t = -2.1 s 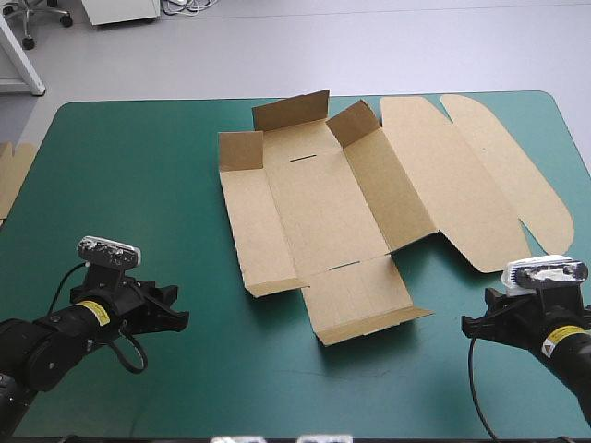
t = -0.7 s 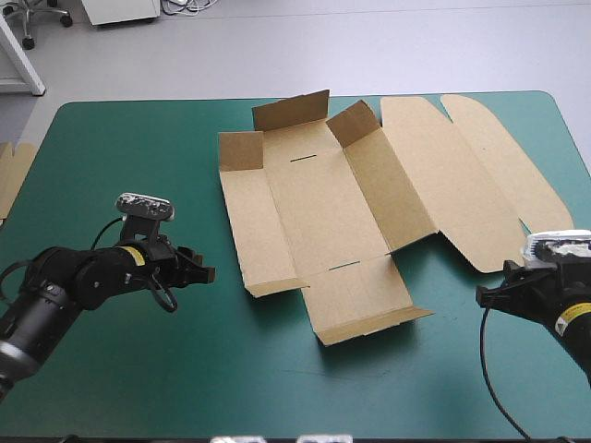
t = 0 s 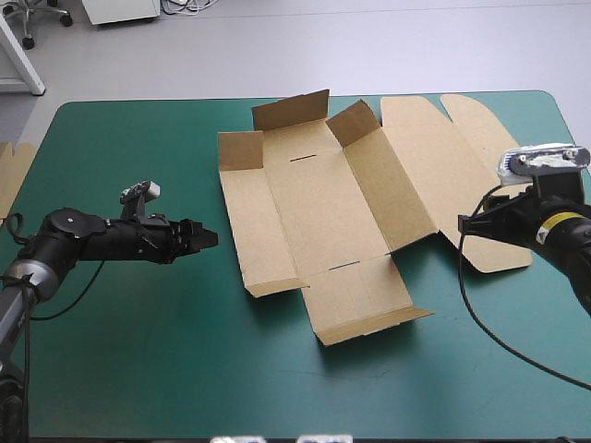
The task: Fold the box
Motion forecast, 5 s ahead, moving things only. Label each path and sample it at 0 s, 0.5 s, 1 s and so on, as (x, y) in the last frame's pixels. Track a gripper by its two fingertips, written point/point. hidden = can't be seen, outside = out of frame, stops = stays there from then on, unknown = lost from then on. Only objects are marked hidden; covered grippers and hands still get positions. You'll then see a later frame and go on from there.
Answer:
brown cardboard box: (384, 203) (384, 203) (384, 203) (384, 203) (386, 203) (394, 208) (385, 231) (361, 263) (328, 280) (308, 285) (308, 286)
left gripper: (218, 238)/(216, 243) (236, 246)/(228, 255) (256, 242)/(247, 252) (265, 237)/(258, 248) (267, 238)/(265, 243) (271, 237)/(269, 241) (261, 229)/(259, 231) (242, 219)/(238, 218) (223, 208)/(220, 205) (226, 177)/(225, 173) (246, 157)/(245, 152)
right gripper: (491, 203)/(500, 203) (478, 188)/(486, 188) (478, 188)/(486, 188) (479, 188)/(486, 188) (479, 188)/(487, 188) (479, 188)/(487, 188) (478, 189)/(486, 189) (476, 189)/(484, 189) (473, 190)/(480, 190) (470, 188)/(478, 188) (472, 169)/(479, 169)

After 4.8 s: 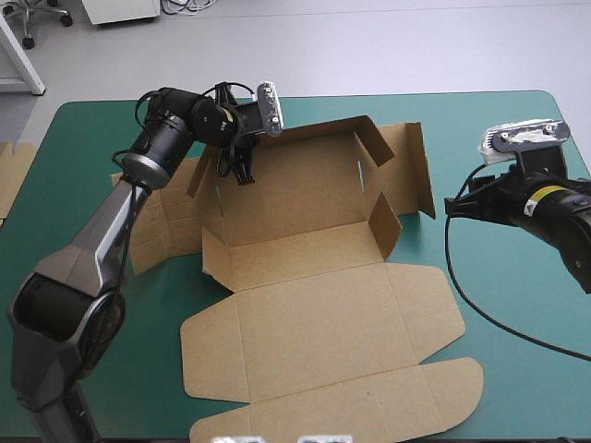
brown cardboard box: (304, 282) (316, 292) (325, 296) (324, 292) (325, 290) (319, 286) (321, 292) (320, 291) (319, 291) stops
left gripper: (244, 148)/(243, 143) (250, 176)/(249, 171) (265, 194)/(264, 187) (269, 186)/(268, 180) (278, 183)/(277, 176) (279, 172)/(279, 165) (289, 181)/(290, 174) (288, 180)/(289, 174) (286, 180)/(287, 173) stops
right gripper: (472, 185)/(479, 185) (471, 139)/(478, 139) (452, 102)/(459, 102) (438, 108)/(444, 109) (427, 114)/(432, 115) (425, 119)/(429, 120) (424, 133)/(428, 135) (426, 145)/(430, 147) (427, 157)/(431, 159) (427, 169)/(430, 172) (418, 181)/(421, 185)

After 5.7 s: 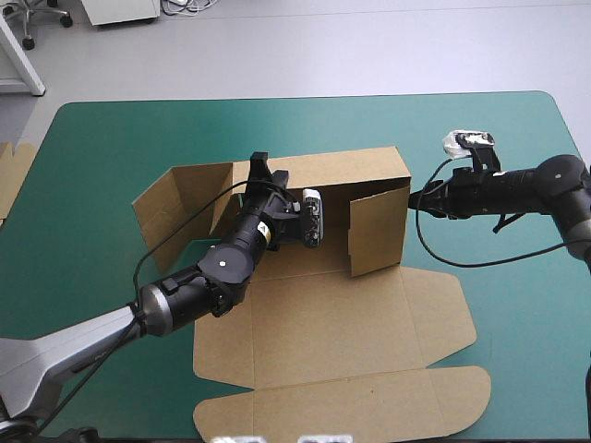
right gripper: (406, 198)/(407, 203) (400, 212)/(401, 217) (399, 227)/(400, 232) (409, 223)/(410, 227) (433, 178)/(436, 181) (450, 143)/(454, 145) (435, 162)/(438, 165) (420, 180)/(422, 185) (412, 211)/(413, 215) (399, 216)/(401, 221) (381, 212)/(383, 217)

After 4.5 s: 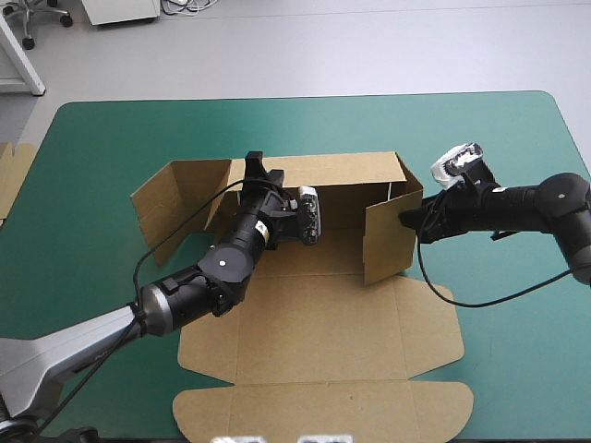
brown cardboard box: (304, 294) (302, 291) (307, 287) (317, 283) (319, 281) (319, 281) (317, 282) (317, 283) (323, 287) stops
left gripper: (277, 177)/(277, 171) (275, 175)/(275, 169) (276, 175)/(276, 169) (278, 176)/(278, 170) (277, 176)/(277, 170) (276, 176)/(276, 170) (276, 176)/(276, 170) (282, 180)/(281, 169) (310, 204)/(308, 172) (305, 208)/(304, 168) (256, 168)/(244, 133)
right gripper: (399, 216)/(401, 221) (380, 212)/(382, 217) (376, 203)/(379, 207) (380, 189)/(385, 192) (377, 185)/(397, 191) (372, 182)/(400, 189) (379, 175)/(392, 180) (383, 173)/(389, 177) (381, 172)/(387, 177) (384, 172)/(390, 176) (388, 172)/(394, 176)

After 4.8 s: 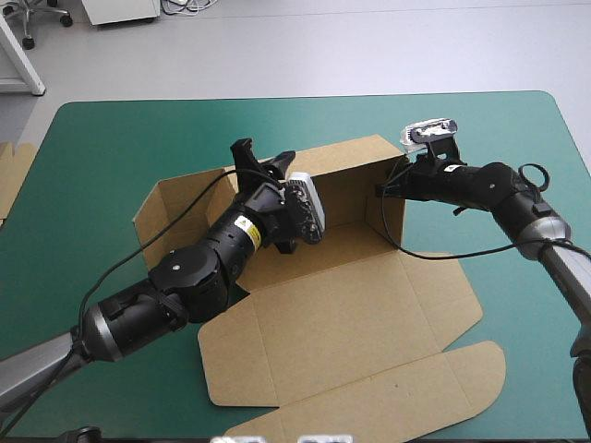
brown cardboard box: (320, 290) (319, 290) (329, 295) (339, 299) (349, 301) (353, 298) (351, 294) (349, 284) (344, 279) stops
left gripper: (297, 192)/(293, 152) (194, 133)/(173, 105) (152, 159)/(152, 141) (112, 186)/(134, 179) (92, 206)/(118, 206) (104, 210)/(111, 211) stops
right gripper: (387, 172)/(393, 175) (390, 173)/(395, 177) (399, 176)/(404, 179) (408, 178)/(414, 180) (417, 175)/(422, 177) (419, 171)/(425, 172) (413, 176)/(418, 177) (405, 171)/(417, 170) (402, 167)/(428, 166) (421, 159)/(447, 159) (424, 190)/(450, 189)

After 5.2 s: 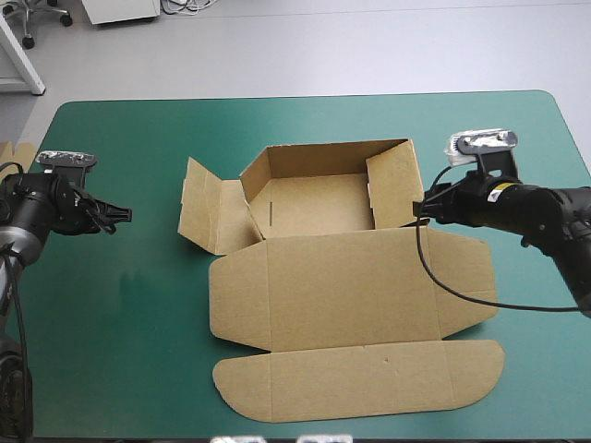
brown cardboard box: (344, 279) (344, 279) (344, 278) (364, 268) (372, 225) (372, 222) (372, 223) (379, 223) (387, 223) (393, 223) (393, 223)
left gripper: (106, 213)/(111, 214) (106, 213)/(111, 214) (106, 213)/(111, 214) (106, 214)/(111, 215) (117, 209)/(121, 211) (170, 184)/(171, 189) (207, 169)/(207, 174) (236, 158)/(236, 163) (265, 147)/(265, 152) (288, 135)/(288, 141) (287, 125)/(287, 130)
right gripper: (425, 200)/(451, 199) (405, 196)/(433, 195) (399, 193)/(422, 191) (415, 179)/(423, 176) (441, 139)/(449, 138) (463, 125)/(472, 123) (463, 127)/(471, 125) stops

